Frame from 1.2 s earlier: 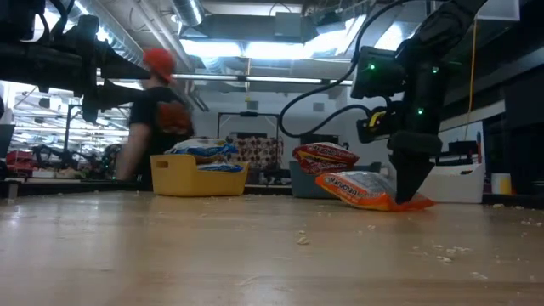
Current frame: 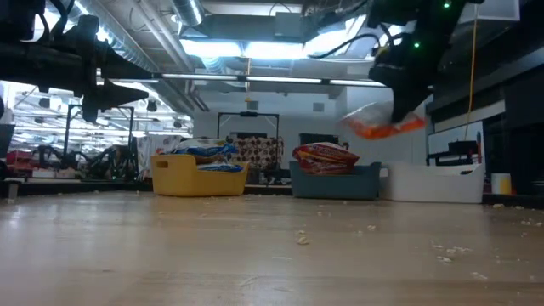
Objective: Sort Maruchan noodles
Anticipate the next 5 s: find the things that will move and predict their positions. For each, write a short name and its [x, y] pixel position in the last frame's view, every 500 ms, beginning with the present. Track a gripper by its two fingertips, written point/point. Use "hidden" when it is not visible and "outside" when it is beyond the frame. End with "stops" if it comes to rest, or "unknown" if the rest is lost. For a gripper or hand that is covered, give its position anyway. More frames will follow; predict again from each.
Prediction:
orange Maruchan noodle packet: [382, 121] [422, 125] [438, 146] [442, 159] [443, 165] stops
left gripper: [153, 75]/[150, 94] [153, 75]/[150, 94] [153, 75]/[150, 94] [153, 75]/[150, 94] [153, 75]/[150, 94] [153, 75]/[150, 94] [150, 46]/[149, 70] [151, 54]/[151, 74] [155, 81]/[152, 95] stops
right gripper: [394, 123]/[399, 122] [418, 127]/[424, 126] [421, 144]/[428, 145] [422, 155]/[429, 157] [413, 157]/[427, 162] [404, 144]/[423, 151] [401, 66]/[409, 83] [416, 43]/[412, 60] [422, 83]/[411, 97] [417, 89]/[409, 102] [417, 89]/[409, 102]

